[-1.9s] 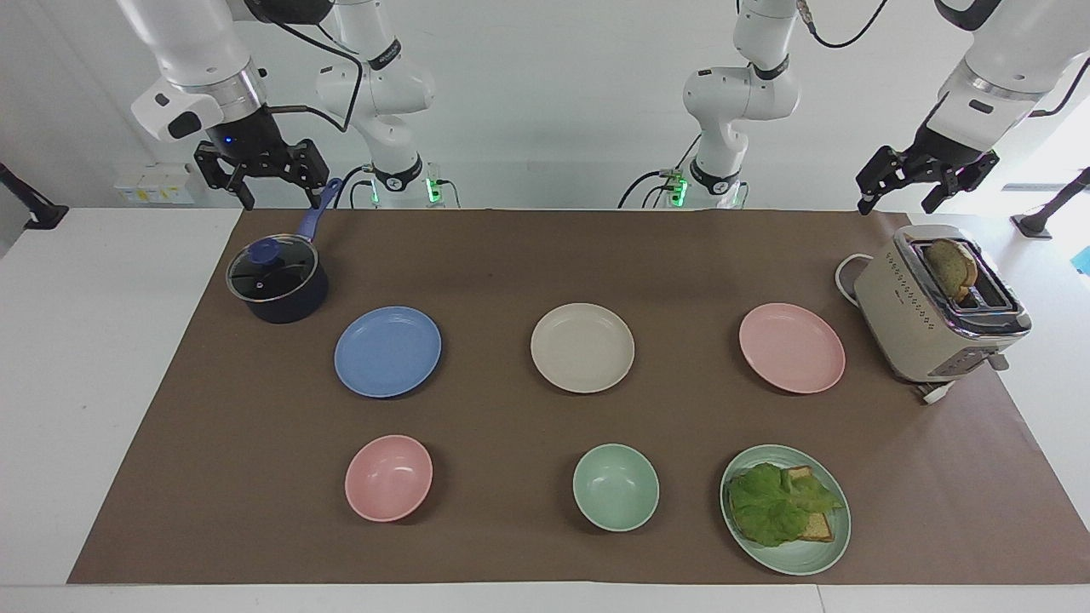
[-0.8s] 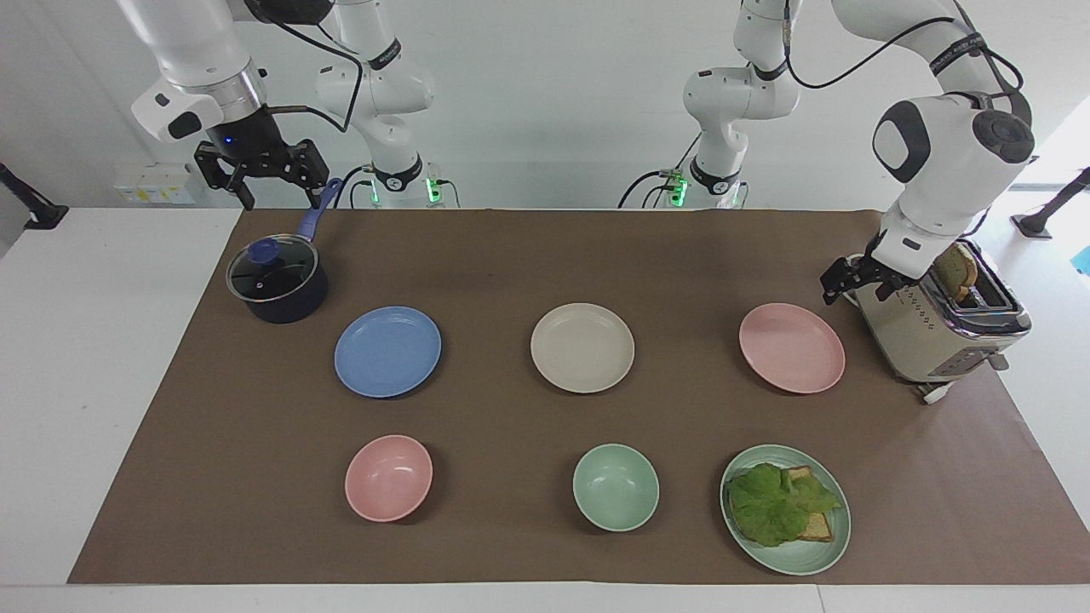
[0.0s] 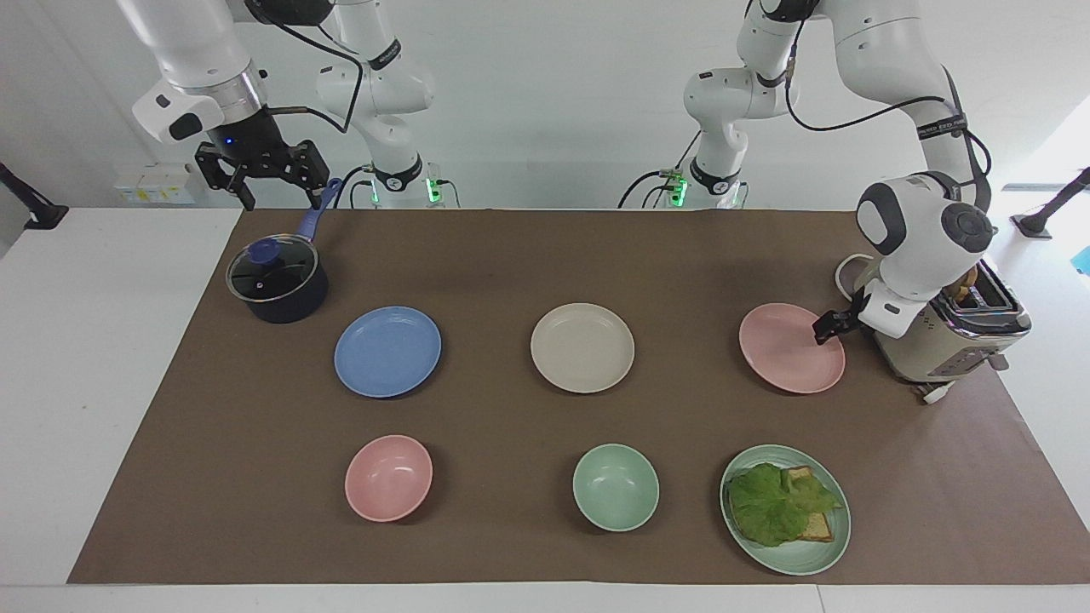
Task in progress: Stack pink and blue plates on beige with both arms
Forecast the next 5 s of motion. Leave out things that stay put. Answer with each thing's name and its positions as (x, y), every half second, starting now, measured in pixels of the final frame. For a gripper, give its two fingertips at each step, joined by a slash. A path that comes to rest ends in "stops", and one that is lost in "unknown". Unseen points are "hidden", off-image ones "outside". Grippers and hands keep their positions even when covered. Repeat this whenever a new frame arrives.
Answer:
pink plate: (792, 347) (792, 347) (785, 347) (773, 338) (680, 337) (617, 332) (590, 332) (582, 340) stops
robot's left gripper: (823, 340)/(866, 332) (821, 340)/(845, 334) (830, 334)/(832, 333) (822, 320)/(823, 320) (729, 323)/(731, 323) (658, 315)/(660, 315) (629, 319)/(631, 319) (625, 322)/(640, 320) (630, 322)/(672, 318) (739, 305)/(787, 300) (815, 281)/(867, 277)

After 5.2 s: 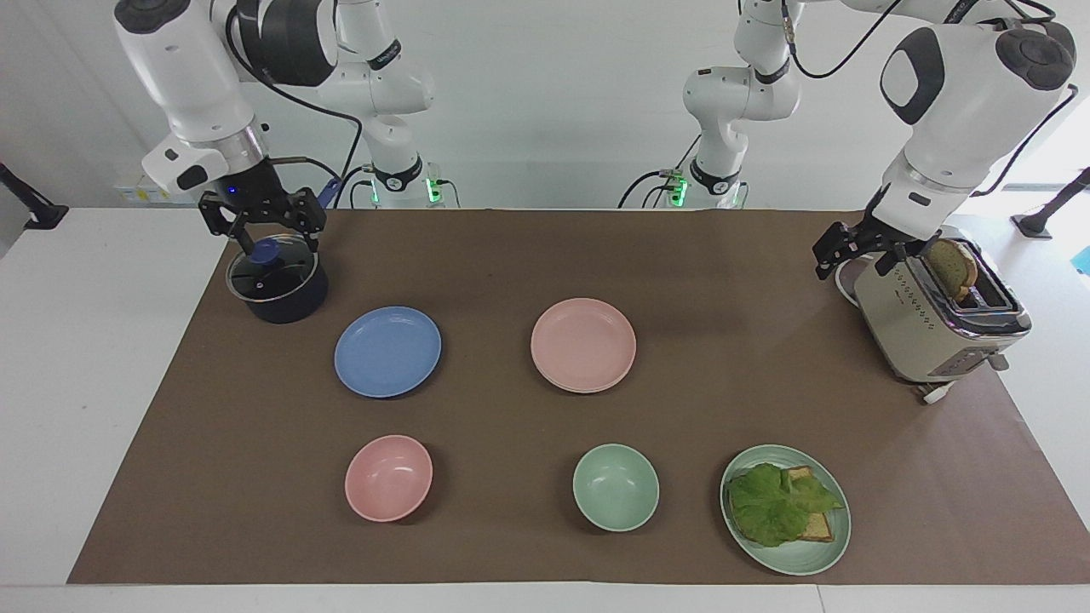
blue plate: (387, 351) (387, 351) (387, 351) (387, 351) (387, 359) (380, 335) (421, 312) (502, 306) (550, 314) (574, 327) (579, 335)
robot's right gripper: (253, 252)/(312, 249) (286, 335)/(340, 328) (301, 367)/(348, 359) (318, 374)/(351, 368) (335, 372)/(338, 372) (318, 349)/(320, 348) (330, 292)/(333, 291) (445, 298)/(448, 298) (500, 313)/(503, 313) (521, 327)/(523, 327) (527, 334)/(529, 334)

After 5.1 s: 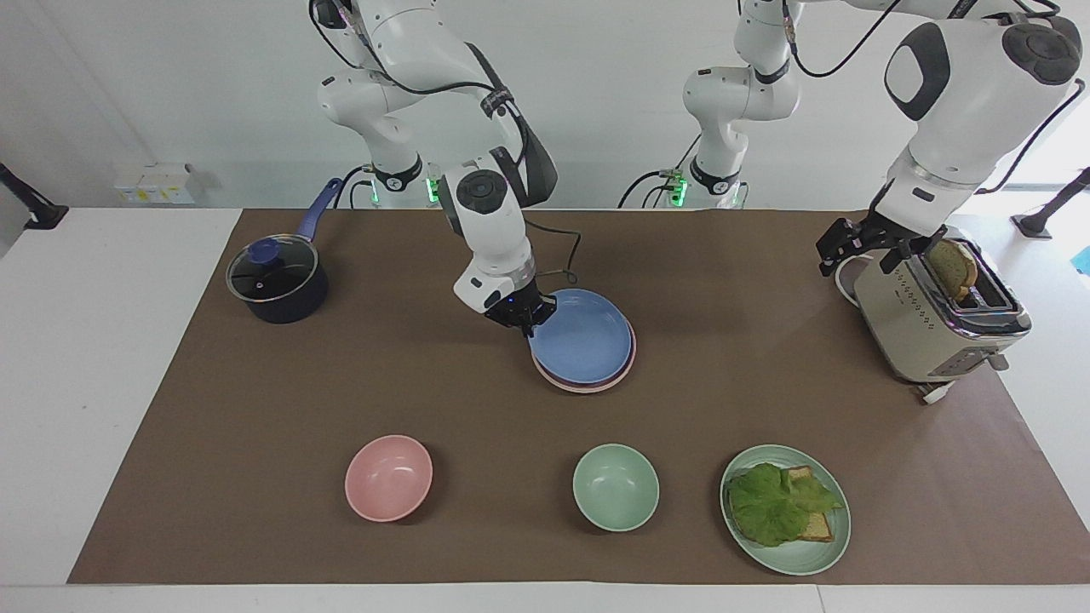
robot's right gripper: (527, 334)/(529, 334) (512, 336)/(545, 334) (441, 340)/(493, 339) (344, 309)/(398, 311) (277, 275)/(333, 277) (241, 235)/(301, 238) (229, 203)/(292, 207) (240, 203)/(302, 207) stops

